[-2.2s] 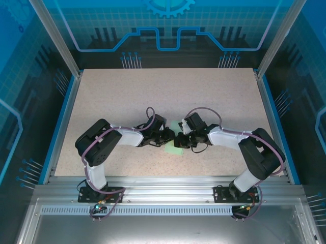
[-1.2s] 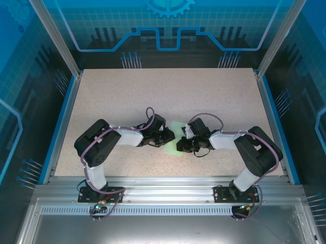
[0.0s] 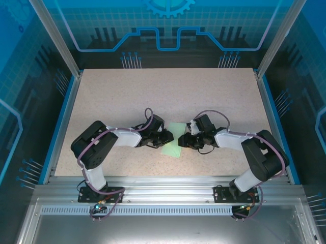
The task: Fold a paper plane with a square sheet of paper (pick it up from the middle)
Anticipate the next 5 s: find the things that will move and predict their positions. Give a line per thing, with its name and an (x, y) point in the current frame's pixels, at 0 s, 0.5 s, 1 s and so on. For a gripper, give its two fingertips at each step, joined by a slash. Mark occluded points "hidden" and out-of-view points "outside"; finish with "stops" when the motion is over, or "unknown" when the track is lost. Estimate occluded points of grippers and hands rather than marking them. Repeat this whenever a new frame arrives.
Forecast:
light green paper: (174, 140) (174, 140) (174, 138) hidden (181, 140) (175, 141) (172, 142) stops
robot's left gripper: (170, 141)/(173, 139) (170, 141)/(172, 140) (165, 136)/(169, 134) (137, 133)/(144, 130) (127, 137)/(134, 133) (128, 139)/(134, 135) (155, 142)/(161, 140) (157, 144)/(164, 141) stops
robot's right gripper: (178, 144)/(183, 145) (176, 145)/(180, 146) (180, 142)/(180, 142) (199, 128)/(199, 128) (176, 146)/(179, 144) (158, 147)/(166, 145) (183, 143)/(189, 144) (189, 131)/(201, 131) (194, 136)/(209, 139) (187, 134)/(201, 136) (185, 138)/(197, 139)

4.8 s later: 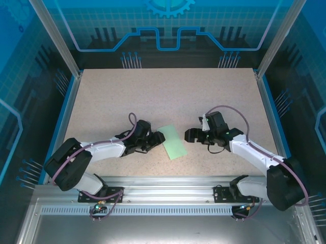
robot's left gripper: (156, 144)/(163, 139) (158, 143)/(165, 139) (164, 135)/(169, 132) (161, 135)/(164, 133) (163, 138)/(166, 137) (154, 137)/(162, 135) (163, 147)/(169, 147) (166, 150)/(169, 149) (167, 146)/(170, 146) stops
robot's right gripper: (186, 136)/(199, 138) (184, 137)/(195, 138) (182, 139)/(191, 140) (178, 139)/(186, 139) (177, 144)/(184, 145) (182, 142)/(190, 144) (185, 146)/(192, 148) (183, 147)/(191, 149) (183, 149)/(191, 151) (182, 148)/(189, 150) (180, 149)/(187, 151)

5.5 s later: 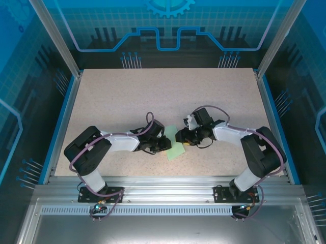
light green paper: (172, 142) (172, 141) (171, 139) (170, 135) stops
robot's left gripper: (167, 148)/(170, 147) (167, 151)/(175, 151) (173, 153)/(185, 158) (174, 150)/(180, 153) (170, 153)/(171, 153) (165, 152)/(165, 152) (166, 149)/(166, 149) (163, 149)/(167, 149) (161, 145)/(167, 145) (162, 143)/(165, 143) (163, 140)/(164, 140)
robot's right gripper: (175, 141)/(180, 142) (177, 141)/(177, 141) (176, 141)/(177, 141) (177, 138)/(177, 139) (176, 138)/(177, 139) (176, 135)/(180, 137) (171, 136)/(173, 136) (168, 139)/(170, 140) stops

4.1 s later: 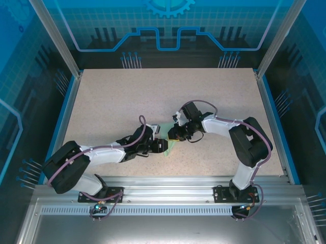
robot's left gripper: (161, 144)/(167, 145) (162, 143)/(165, 143) (164, 140)/(164, 140) stops
robot's right gripper: (168, 139)/(170, 139) (168, 139)/(170, 139) (168, 138)/(171, 139) (171, 142)/(173, 142) (167, 145)/(169, 145) (168, 148)/(170, 148) (168, 148)/(170, 149) stops

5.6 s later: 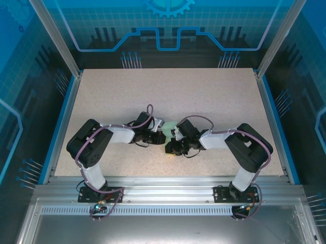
robot's right gripper: (165, 152)/(167, 153) (164, 154)/(165, 154) (171, 138)/(172, 139) (170, 142)/(172, 143) (172, 139)/(174, 139) (174, 138)/(175, 138) (176, 133)/(177, 134) (177, 135)/(178, 136) (175, 132)/(176, 133) (175, 134)/(177, 135) (169, 145)/(171, 146)

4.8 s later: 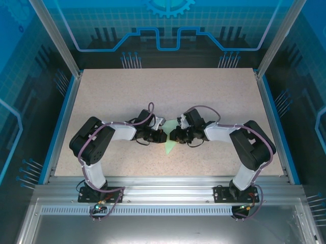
robot's right gripper: (169, 139)/(171, 140) (168, 146)/(170, 146) (166, 151)/(168, 151) (174, 138)/(176, 139) (174, 137)/(177, 139) (179, 133)/(183, 135) (178, 136)/(182, 139) stops

